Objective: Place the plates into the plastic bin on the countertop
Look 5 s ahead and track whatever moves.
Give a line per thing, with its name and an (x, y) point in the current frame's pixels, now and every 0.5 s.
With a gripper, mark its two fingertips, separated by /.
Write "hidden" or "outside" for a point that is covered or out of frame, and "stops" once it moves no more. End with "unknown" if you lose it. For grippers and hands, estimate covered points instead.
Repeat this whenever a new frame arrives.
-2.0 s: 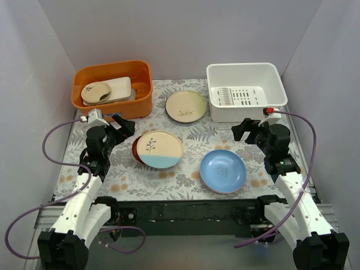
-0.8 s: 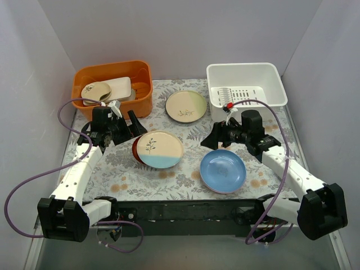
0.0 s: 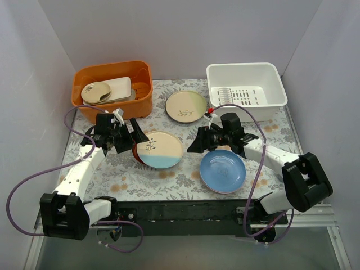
cream and blue plate: (160, 150) (160, 150) (162, 149) (164, 148) (166, 146) (168, 143) (170, 140) (171, 140) (175, 140) (177, 141) (179, 131)
red scalloped plate: (151, 148) (151, 148) (153, 146) (155, 144) stops
robot's left gripper: (133, 147)/(148, 139) (138, 151)/(150, 144) (144, 153)/(147, 151) (147, 149)/(148, 148) (146, 148)/(148, 147) (149, 145)/(151, 144) (151, 143)/(152, 142) (152, 143)/(153, 142) (149, 147)/(158, 139) (144, 142)/(156, 135) (137, 137)/(152, 130)
robot's right gripper: (187, 150)/(195, 148) (185, 149)/(192, 150) (182, 150)/(188, 152) (182, 150)/(187, 152) (181, 149)/(186, 152) (181, 149)/(185, 151) (184, 144)/(184, 144) (185, 143)/(185, 143) (188, 142)/(189, 142) (190, 144)/(191, 144) (192, 134)/(193, 134)

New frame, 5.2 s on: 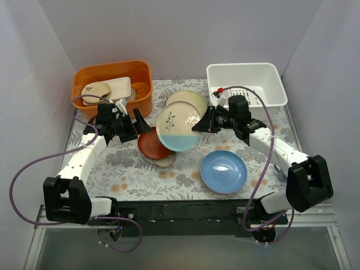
cream and blue plate: (179, 126) (187, 115) (204, 96) (219, 84) (229, 78) (234, 76) (234, 82) (234, 87) (233, 90) (232, 93) (232, 95)
robot's left gripper: (138, 137)/(152, 130) (140, 133)/(154, 127) (138, 137)/(153, 133) (140, 136)/(154, 132) (142, 138)/(156, 134) stops
robot's right gripper: (192, 128)/(194, 128) (200, 119)/(201, 119) (215, 99)/(217, 99) (231, 90)/(232, 90) (241, 83)/(242, 84) (244, 80)/(245, 81) (244, 86)/(245, 87) (242, 92)/(243, 94) (240, 97)/(241, 99) (240, 98)/(241, 99) (241, 96)/(247, 102)

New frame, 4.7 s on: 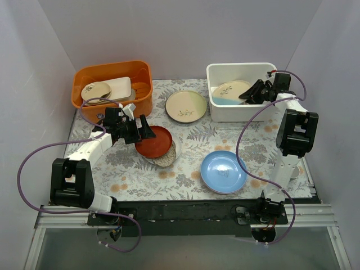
red scalloped plate: (154, 142) (154, 142) (154, 142) (154, 142) (154, 142) (154, 142) (154, 142) (154, 142) (157, 142) (159, 140) (160, 136)
robot's left gripper: (142, 140)/(156, 136) (142, 140)/(156, 136) (142, 140)/(156, 136) (142, 140)/(156, 136) (141, 139)/(156, 136) (131, 131)/(148, 128) (132, 146)/(147, 142) (137, 145)/(145, 143) (141, 144)/(142, 144) (143, 141)/(143, 141) (143, 137)/(144, 137)
robot's right gripper: (240, 96)/(243, 100) (242, 96)/(249, 102) (245, 86)/(256, 94) (245, 74)/(256, 81) (233, 73)/(245, 79) (231, 76)/(244, 81) (231, 77)/(244, 81) (231, 77)/(243, 82) (231, 77)/(243, 82) (225, 79)/(237, 83) (194, 98)/(206, 99)

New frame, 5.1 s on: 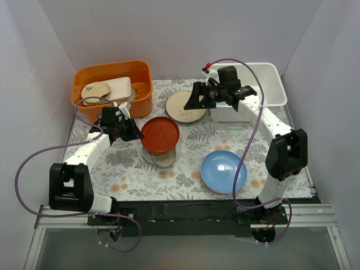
red scalloped plate: (160, 135) (160, 133) (162, 132) (162, 132) (161, 134) (162, 134) (169, 127) (176, 119) (188, 108) (203, 97) (216, 89)
robot's left gripper: (143, 136)/(143, 136) (143, 134)/(144, 134) (145, 132)/(146, 132) (145, 133)/(146, 133) (139, 134)/(152, 131) (138, 133)/(152, 131) (137, 130)/(151, 128) stops
robot's right gripper: (185, 108)/(196, 107) (174, 120)/(184, 119) (167, 132)/(175, 132) (170, 131)/(170, 131) (170, 132)/(171, 132) (170, 132)/(171, 132) (176, 129)/(177, 129) (186, 118)/(187, 119) (198, 108)/(198, 108) (212, 99)/(213, 99) (225, 91)/(226, 92)

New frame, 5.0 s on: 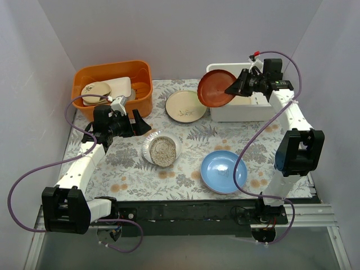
red scalloped plate: (217, 88) (230, 82) (235, 80) (235, 82) (233, 84) (233, 88) (233, 92) (233, 96) stops
robot's left gripper: (136, 129)/(151, 127) (136, 129)/(151, 127) (136, 130)/(151, 128) (136, 130)/(151, 128) (136, 130)/(151, 128) (136, 130)/(151, 128) (136, 130)/(151, 128) (136, 131)/(151, 128) (137, 131)/(151, 129) (139, 138)/(153, 135) (145, 147)/(156, 143)
robot's right gripper: (225, 91)/(226, 91) (238, 84)/(239, 85) (242, 84)/(243, 84) (242, 86)/(242, 87) (241, 89)/(241, 89) (240, 92)/(241, 93) (240, 95)/(241, 96) (239, 97)/(248, 102) (240, 96)/(252, 103) (242, 85)/(256, 92) (240, 80)/(254, 86)

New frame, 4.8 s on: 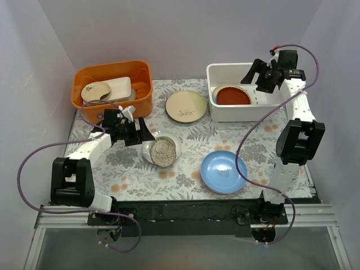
speckled beige plate: (163, 151) (163, 151) (163, 151) (164, 151) (164, 153) (164, 153) (166, 147) (168, 148) (171, 149) stops
robot's left gripper: (142, 142)/(154, 139) (148, 149)/(158, 147) (150, 150)/(158, 148) (152, 151)/(157, 150) (154, 151)/(155, 151) (154, 150)/(155, 150) (155, 142)/(156, 142) (159, 142)/(159, 142) (163, 143)/(163, 143) (163, 143)/(164, 143) (162, 143)/(166, 144)
robot's right gripper: (241, 82)/(255, 89) (235, 82)/(250, 87) (214, 96)/(230, 97) (191, 130)/(205, 129) (185, 149)/(197, 148) (180, 155)/(191, 155) (178, 154)/(189, 155) (177, 154)/(187, 155) (176, 152)/(184, 152) (178, 152)/(179, 152) (178, 153)/(179, 153)

